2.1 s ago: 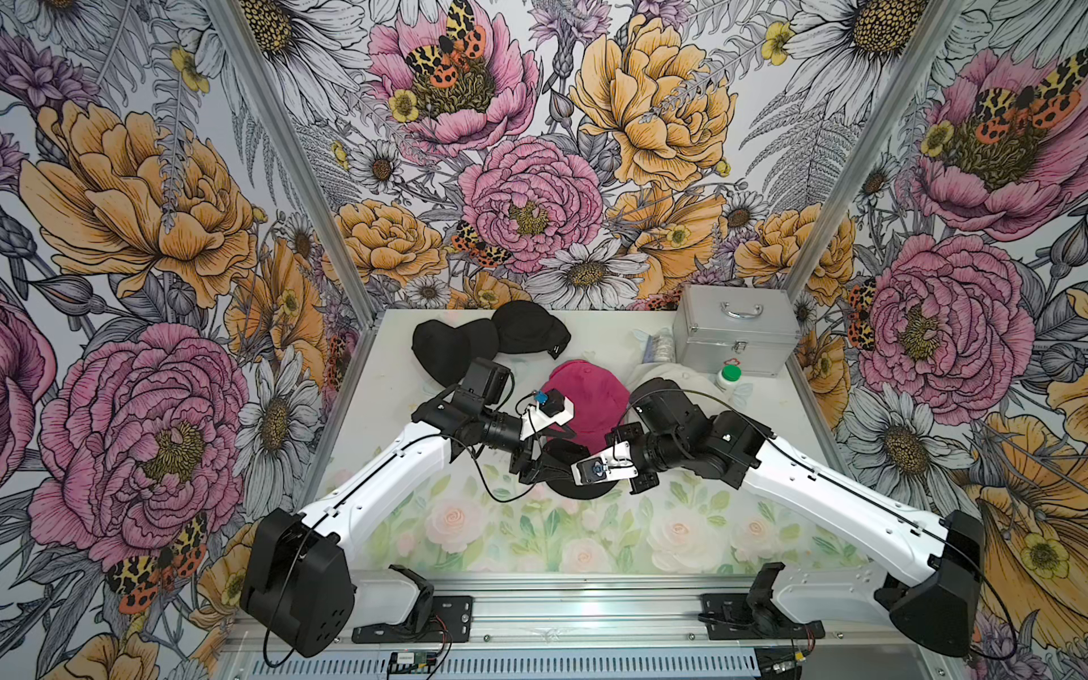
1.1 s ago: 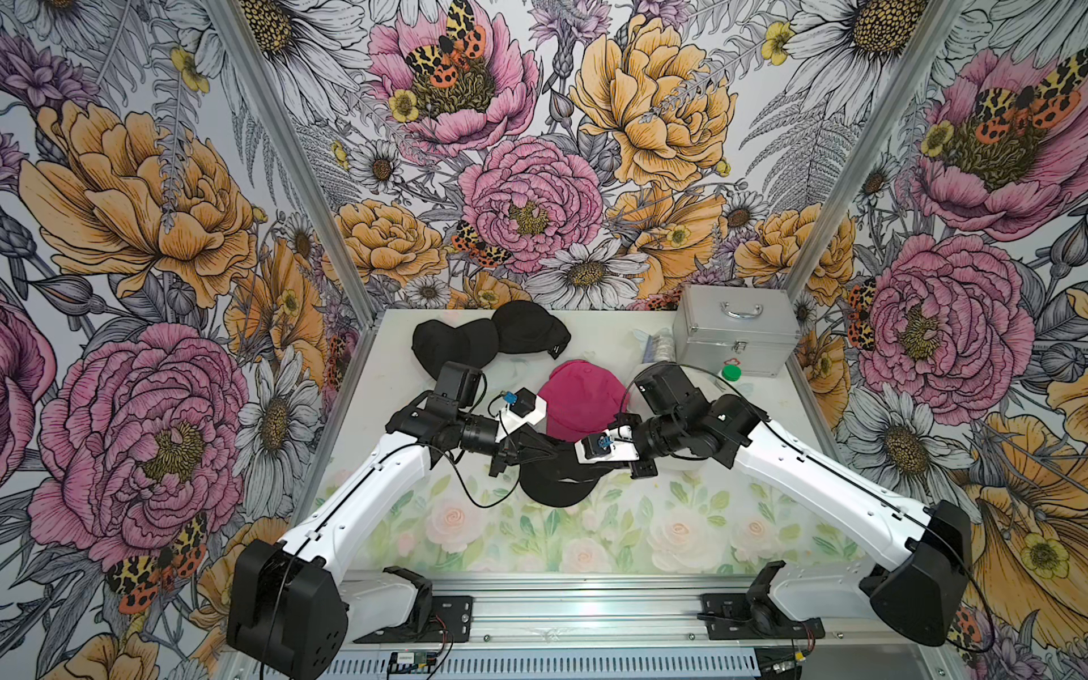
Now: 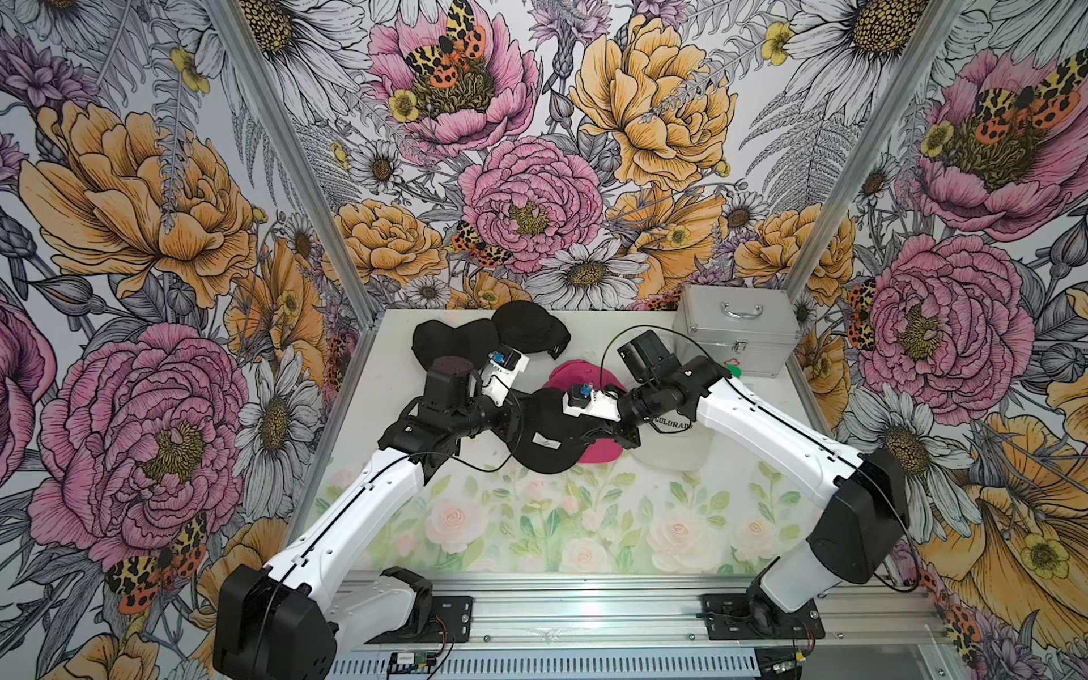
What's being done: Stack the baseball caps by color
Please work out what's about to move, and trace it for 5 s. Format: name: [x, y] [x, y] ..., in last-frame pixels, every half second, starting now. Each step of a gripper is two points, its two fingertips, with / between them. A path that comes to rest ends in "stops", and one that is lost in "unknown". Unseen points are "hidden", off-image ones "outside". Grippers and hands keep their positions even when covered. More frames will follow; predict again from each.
black cap with white patch: [549, 430] [525, 425] [501, 421] [499, 417] [500, 416] [500, 416] [499, 416] [497, 415] stops
robot's left gripper: [533, 398]/[534, 399] [470, 390]/[471, 390] [467, 394]/[468, 394] [465, 382]/[479, 378] [440, 392]/[479, 381] [460, 417]/[495, 406] [489, 425]/[530, 423] [482, 441]/[524, 438] [469, 438]/[512, 434] [433, 405]/[469, 385] [406, 404]/[432, 376]
robot's right gripper: [583, 436]/[583, 434] [523, 399]/[524, 398] [511, 388]/[512, 387] [513, 383]/[529, 375] [516, 365]/[555, 348] [581, 364]/[625, 358] [630, 349]/[673, 360] [635, 351]/[678, 363] [664, 345]/[707, 362] [627, 353]/[669, 358] [625, 346]/[666, 350]

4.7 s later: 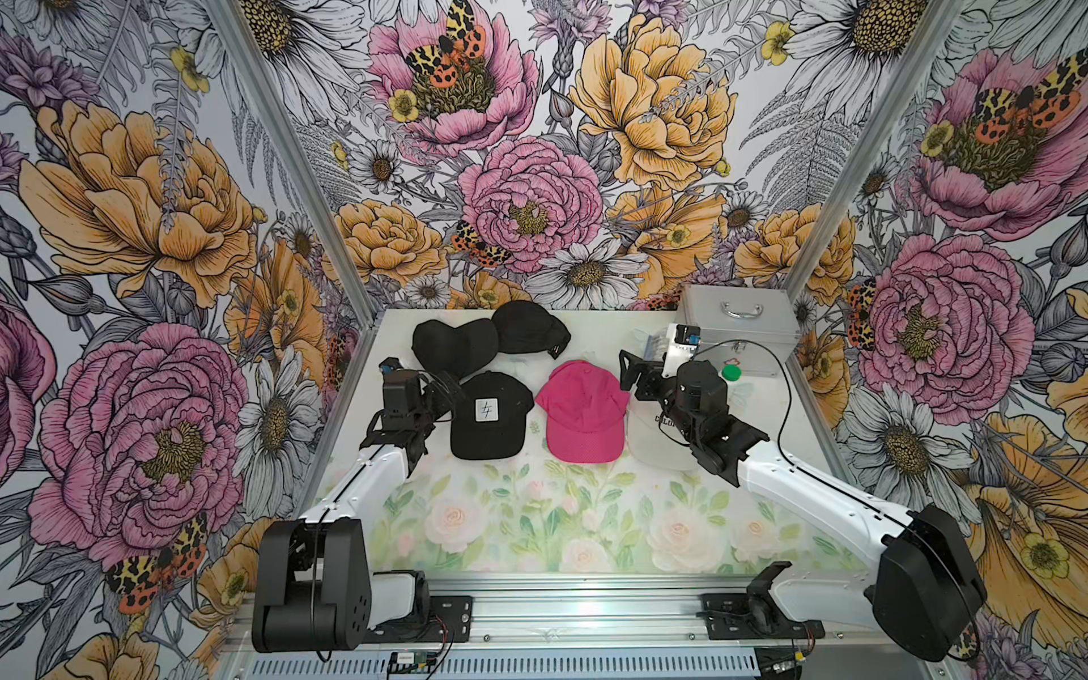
plain black cap: [454, 348] [454, 348] [454, 348] [455, 347] [449, 331] [452, 308] [524, 343] [567, 403] [575, 453] [572, 465] [568, 467]
robot's left gripper: [423, 402]/[455, 378] [396, 403]/[419, 374] [417, 387]/[429, 360] [429, 356]/[434, 337] [428, 320]/[429, 319] [445, 272]/[446, 271] [534, 329]/[534, 330] [571, 405]/[571, 406] [584, 457]/[584, 459] [584, 468]/[583, 470] [580, 471]/[580, 472]
robot's right gripper: [622, 352]/[663, 356] [626, 351]/[667, 356] [628, 355]/[669, 360] [627, 356]/[668, 362] [628, 353]/[670, 360] [635, 345]/[679, 351] [624, 345]/[669, 343] [613, 380]/[646, 346] [589, 447]/[596, 400] [593, 470]/[588, 423] [591, 470]/[584, 437]

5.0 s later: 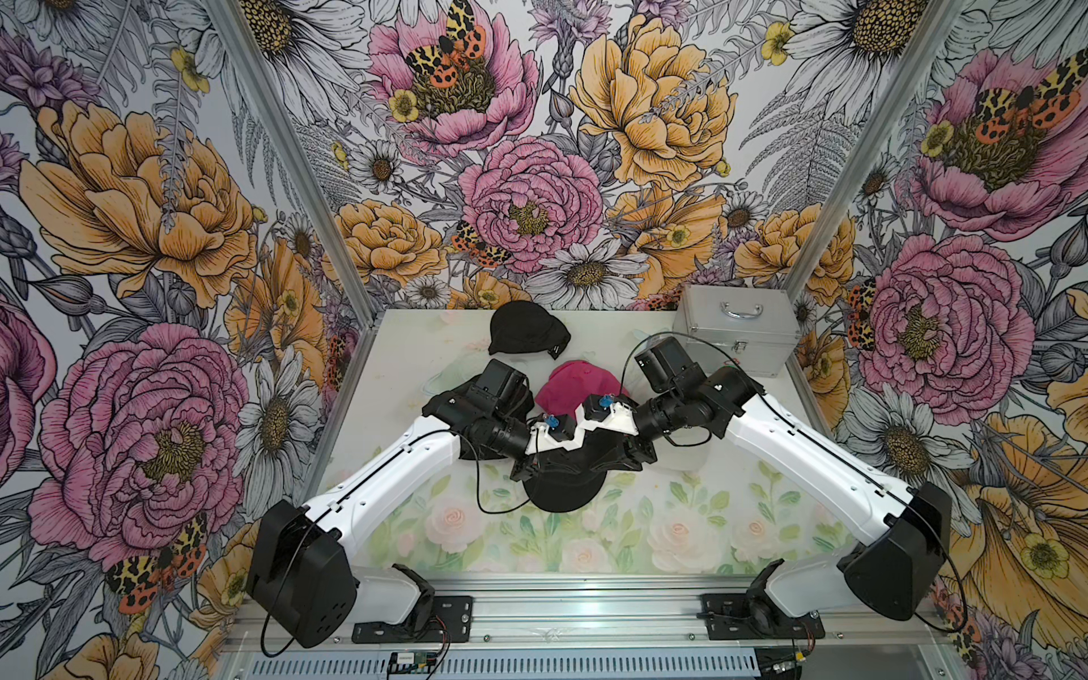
plain black cap: [568, 467] [571, 460] [582, 416] [594, 368] [597, 348] [597, 348] [595, 348] [591, 351] [610, 363] [605, 369] [594, 370]
robot's left gripper: [580, 471]/[580, 472] [579, 466]/[579, 467] [568, 402]/[576, 439] [522, 374]/[554, 373] [564, 390]/[573, 377] [583, 365]/[585, 359] [572, 363]/[572, 363] [562, 362]/[562, 362] [585, 371]/[585, 370] [579, 374]/[579, 373] [568, 375]/[568, 375]
robot's right gripper: [591, 470]/[584, 437] [589, 449]/[589, 447] [602, 422]/[603, 421] [615, 348]/[615, 347] [623, 336]/[624, 336] [626, 336]/[627, 335] [639, 341]/[643, 340] [640, 348]/[668, 345] [623, 358]/[642, 353] [620, 364]/[629, 358] [614, 368]/[621, 361]

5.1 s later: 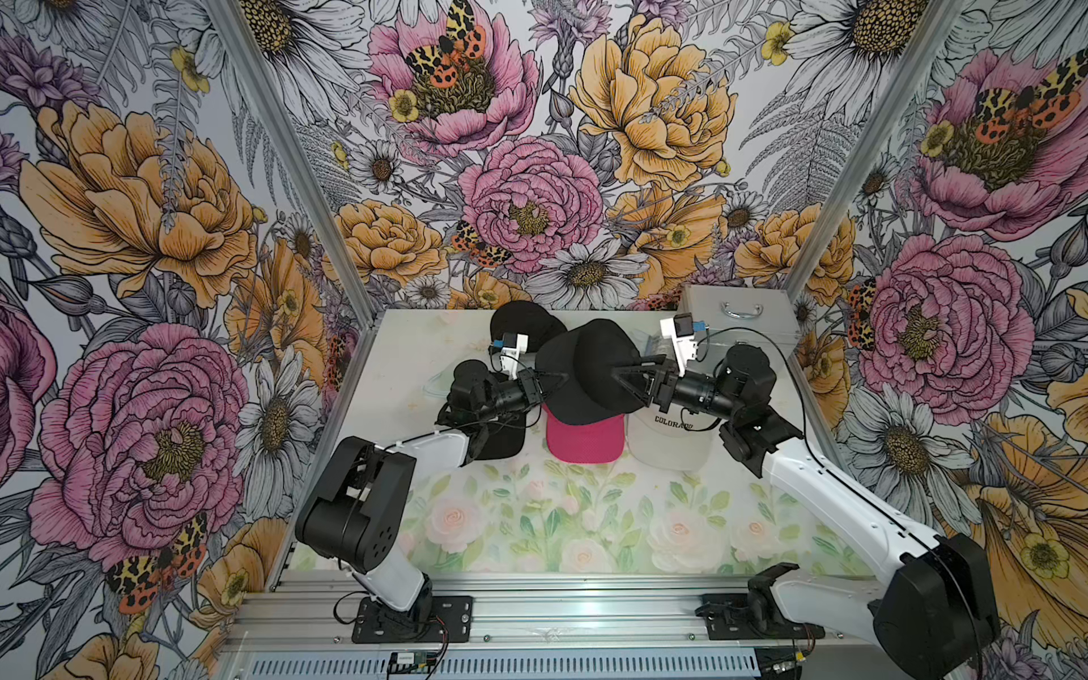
plain black cap: [592, 371] [588, 370] [585, 377] [583, 380] [588, 366] [594, 354] [599, 351] [602, 356] [595, 376] [578, 415] [570, 441]
robot's left gripper: [567, 376]/[567, 376] [563, 376]/[564, 375] [560, 380]/[561, 380] [555, 388]/[556, 387] [559, 373]/[560, 373] [564, 361]/[564, 361] [572, 358]/[573, 358] [574, 362]/[575, 362] [527, 378]/[544, 374] [513, 373]/[535, 416] [548, 417]/[554, 467]
robot's right gripper: [611, 371]/[618, 363] [612, 365]/[618, 357] [622, 362]/[630, 352] [643, 343]/[672, 338] [626, 357]/[650, 358] [636, 347]/[658, 350] [625, 354]/[635, 345] [632, 344]/[637, 340] [611, 353]/[612, 353] [581, 422]/[581, 420] [581, 458]/[581, 457]

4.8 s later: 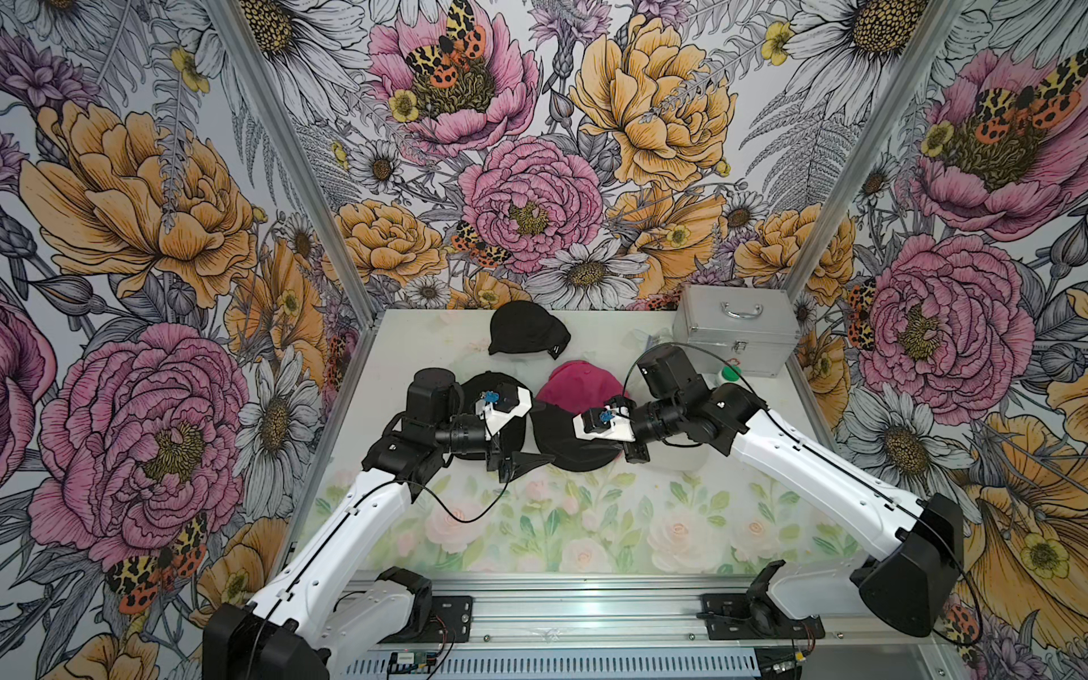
plain black cap: [575, 437] [562, 447] [551, 456] [551, 458] [549, 465] [535, 436] [511, 407] [498, 406] [493, 406] [486, 411] [479, 419]
robot's left gripper: [545, 407]/[554, 458] [562, 428]/[564, 476] [562, 457]/[561, 473] [549, 447]/[549, 449] [538, 437]/[538, 438] [529, 418]/[529, 419] [485, 383]/[486, 384] [479, 388]/[486, 394] [395, 385]/[440, 376] [350, 441]/[377, 403] [377, 437]/[403, 403]
robot's right gripper: [581, 445]/[581, 444] [580, 469]/[579, 467] [582, 469]/[581, 468] [592, 472]/[585, 455] [595, 464]/[591, 451] [570, 432]/[570, 430] [525, 388]/[525, 387] [517, 397]/[518, 396] [496, 398]/[496, 398] [464, 387]/[465, 386] [498, 385]/[503, 380]

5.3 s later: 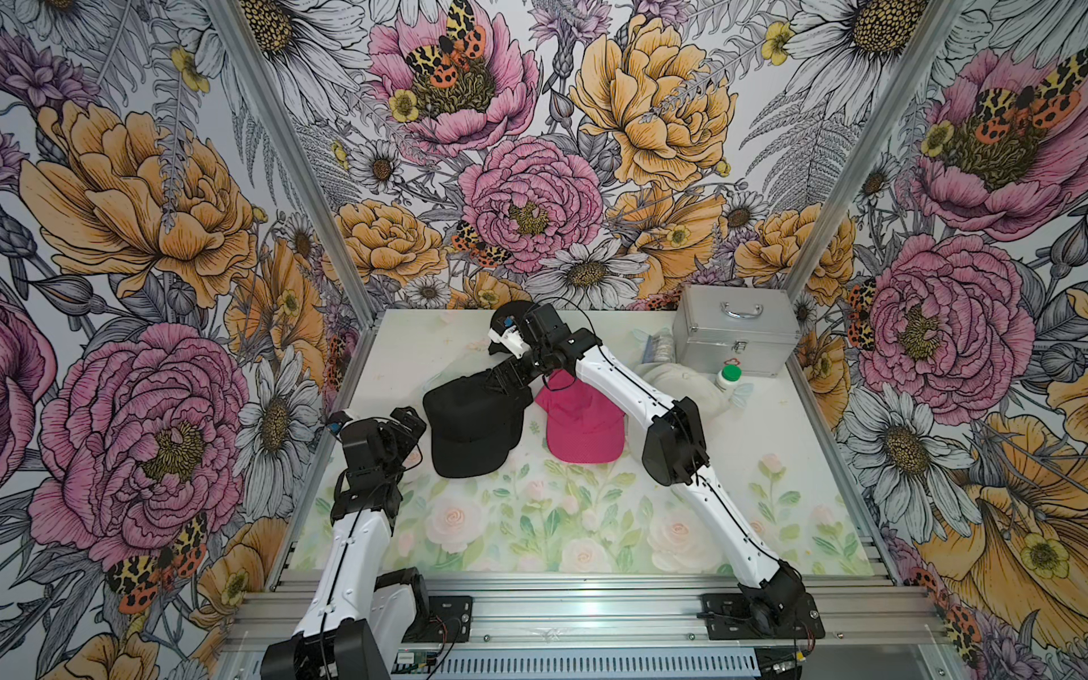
robot's left gripper: [387, 443]/[412, 410] [396, 442]/[418, 410] [431, 417]/[454, 393] [445, 408]/[469, 384] [402, 426]/[425, 395] [424, 445]/[447, 416] [437, 447]/[459, 419] [437, 448]/[459, 420] [439, 438]/[462, 411] [443, 422]/[467, 396] [438, 433]/[459, 409]
robot's right gripper: [484, 387]/[507, 371] [483, 382]/[517, 372] [472, 386]/[504, 384] [454, 388]/[485, 390] [521, 383]/[555, 388] [505, 434]/[534, 433] [482, 428]/[510, 426] [494, 433]/[527, 434] [486, 429]/[517, 430] [472, 403]/[504, 402] [495, 367]/[525, 354]

